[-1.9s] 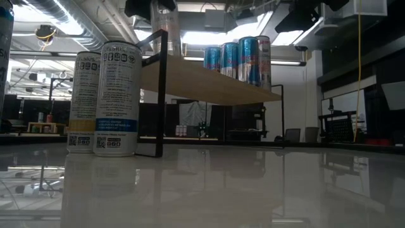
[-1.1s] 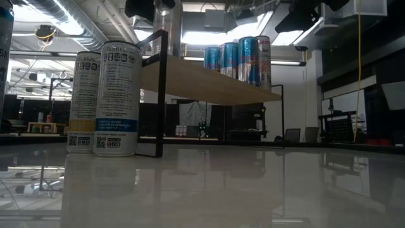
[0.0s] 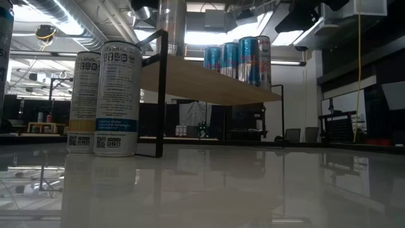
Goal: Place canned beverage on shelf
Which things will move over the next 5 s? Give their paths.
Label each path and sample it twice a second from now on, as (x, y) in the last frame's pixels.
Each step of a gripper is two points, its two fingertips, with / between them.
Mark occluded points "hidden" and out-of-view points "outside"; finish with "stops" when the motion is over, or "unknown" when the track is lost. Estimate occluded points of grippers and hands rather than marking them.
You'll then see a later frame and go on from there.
silver and white slim can: (171, 27) (171, 27) (171, 27) (171, 27) (171, 27) (173, 28) (179, 31) (192, 36) (193, 43) (191, 50) (190, 52)
robot's left gripper: (175, 12)/outside (177, 9)/outside (178, 8)/outside (179, 7)/outside (175, 11)/outside (178, 24)/(179, 10) (181, 24)/(186, 14) (192, 21)/(199, 12) (195, 41)/(203, 34) (191, 50)/(200, 45) (190, 51)/(200, 45)

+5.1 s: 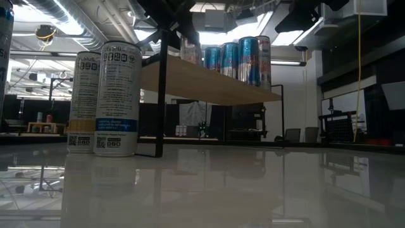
robot's left gripper: (190, 51)/(200, 44) (190, 51)/(200, 44) (190, 51)/(200, 44) (193, 49)/(203, 43) (191, 49)/(202, 43) (188, 48)/(200, 43) (189, 48)/(202, 42) (189, 48)/(203, 42) (189, 47)/(204, 39) (187, 46)/(204, 37) (177, 22)/(192, 10)
robot's right gripper: (297, 7)/(277, 31) (297, 7)/(277, 31) (297, 7)/(277, 31) (297, 7)/(277, 31) (297, 7)/(277, 31) (297, 7)/(277, 31) (297, 7)/(277, 31) (297, 7)/(277, 31) (297, 7)/(277, 31) (297, 7)/(277, 31) outside

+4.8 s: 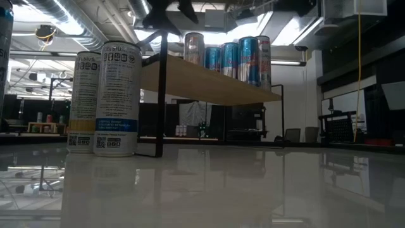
robot's left gripper: (183, 35)/(199, 25) (169, 5)/outside outside outside outside stops
robot's right gripper: outside/(276, 10) outside outside outside outside outside outside outside outside outside outside

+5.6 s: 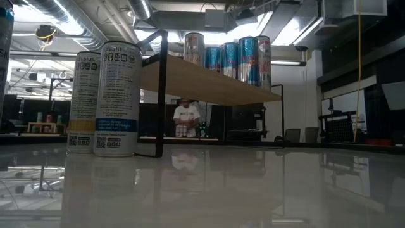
white can with yellow band: hidden hidden (402, 75) (290, 29) (241, 23) (234, 40) (230, 41) (229, 41) (226, 38) stops
robot's left gripper: outside outside outside outside outside (180, 10)/outside (193, 34)/(207, 28) (209, 37)/(221, 31) (218, 41)/(230, 33) (221, 44)/(232, 38) (222, 43)/(231, 39)
robot's right gripper: outside outside outside/(384, 49) outside/(270, 2) (247, 1)/(243, 10) (233, 31)/(231, 37) (230, 30)/(228, 37) (230, 27)/(228, 35) (229, 21)/(226, 31) stops

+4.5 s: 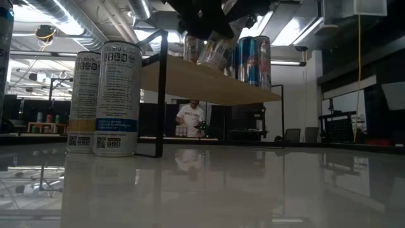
white can with yellow band: (224, 36) (224, 36) (226, 35) (228, 34) (202, 26) (200, 31) (204, 39) (206, 42) stops
robot's left gripper: (221, 44)/(232, 38) (222, 43)/(231, 39) (222, 44)/(231, 39) (226, 39)/(236, 33) (203, 25)/(211, 18) (201, 38)/(207, 29) (203, 50)/(209, 43) (205, 57)/(212, 49) (205, 57)/(212, 49) (201, 50)/(208, 41) (193, 52)/(199, 42)
robot's right gripper: (227, 19)/(224, 29) (227, 20)/(224, 29) (229, 14)/(224, 28) outside/(238, 5) outside/(244, 3) outside/(235, 4) outside/(222, 14) outside/(221, 13) outside/(221, 13) outside/(218, 10) (209, 4)/(208, 18)

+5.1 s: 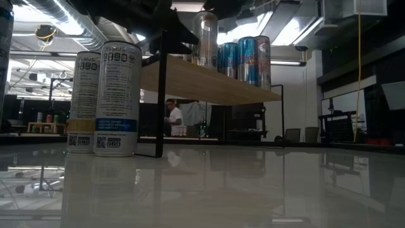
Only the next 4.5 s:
white can with yellow band: (205, 42) (207, 46) (207, 47) (208, 49) (208, 51) (208, 51) (208, 52) stops
robot's right gripper: (207, 8)/(208, 20) (207, 11)/(208, 22) (209, 20)/(213, 27) (211, 25)/(217, 28) (213, 28)/(220, 29) (209, 21)/(213, 27) (207, 28)/(213, 31) (209, 30)/(218, 30) stops

